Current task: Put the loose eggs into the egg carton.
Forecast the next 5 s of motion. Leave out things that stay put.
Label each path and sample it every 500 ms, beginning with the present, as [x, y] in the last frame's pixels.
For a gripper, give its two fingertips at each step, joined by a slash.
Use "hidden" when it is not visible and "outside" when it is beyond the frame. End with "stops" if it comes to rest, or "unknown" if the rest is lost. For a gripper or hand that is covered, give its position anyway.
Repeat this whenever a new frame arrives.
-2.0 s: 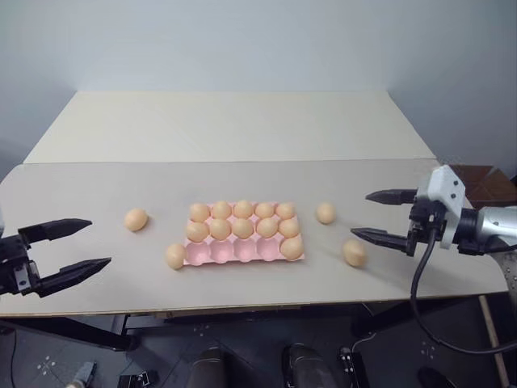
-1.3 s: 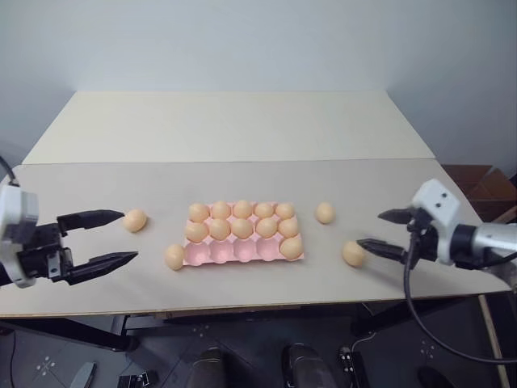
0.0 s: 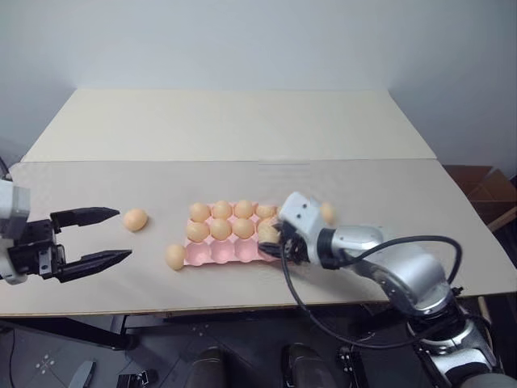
brown egg: [269, 236] [268, 247] [265, 247] [265, 247] [265, 247] [265, 247] hidden [265, 247] stops
brown egg: [326, 213] hidden [323, 213] [321, 212] [323, 212] [305, 209] [246, 240] [242, 248] [239, 248] [244, 248] [244, 248]
left gripper: [120, 212]/[132, 251] [121, 212]/[134, 252] [120, 214]/[133, 252] [121, 212]/[135, 248] [122, 213]/[136, 250] [117, 215]/[131, 251] [112, 215]/[128, 252] [111, 218]/[126, 255] [103, 231]/[120, 264] [154, 245]/[179, 261] [159, 241]/[186, 252]
right gripper: [272, 226]/[258, 246] [291, 204]/[271, 232] [383, 219]/[361, 247] [359, 205]/[337, 230] [331, 203]/[315, 221] [310, 201]/[294, 218] [254, 223]/[238, 247] [278, 208]/[258, 238] [365, 213]/[347, 242] [364, 207]/[344, 237] [362, 205]/[341, 235]

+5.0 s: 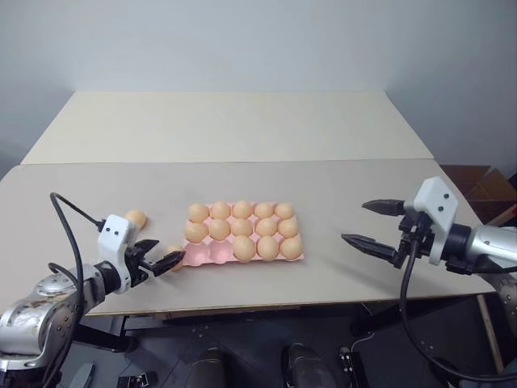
brown egg: [174, 257] [166, 256] [157, 256] [147, 257] [137, 256] [124, 253] [185, 230] [219, 238] [221, 244] [218, 245] [223, 243]
left gripper: [159, 241]/[186, 252] [154, 241]/[171, 249] [142, 240]/[154, 248] [135, 237]/[150, 245] [134, 242]/[150, 251] [126, 242]/[144, 254] [196, 219]/[200, 238] [229, 230]/[231, 249] [215, 224]/[218, 258] [130, 218]/[145, 248] [91, 238]/[118, 259]
right gripper: [362, 205]/[341, 235] [359, 202]/[338, 233] [357, 199]/[335, 230] [356, 198]/[333, 228] [357, 195]/[333, 224] [356, 194]/[332, 223] [354, 200]/[332, 230] [349, 214]/[336, 254] [349, 212]/[336, 253] [347, 210]/[335, 249] [344, 210]/[333, 248]

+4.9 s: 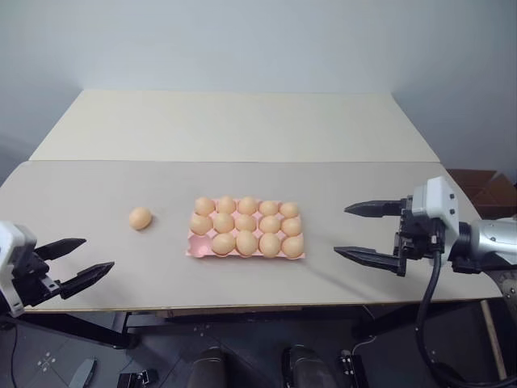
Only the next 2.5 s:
brown egg: [140, 218] [139, 219] [138, 219] [151, 225] [173, 235] [195, 246]
left gripper: [86, 240]/[115, 263] [111, 227]/[133, 243] [136, 214]/[151, 223] [151, 212]/[163, 224] [167, 211]/[178, 232] [183, 211]/[193, 239]

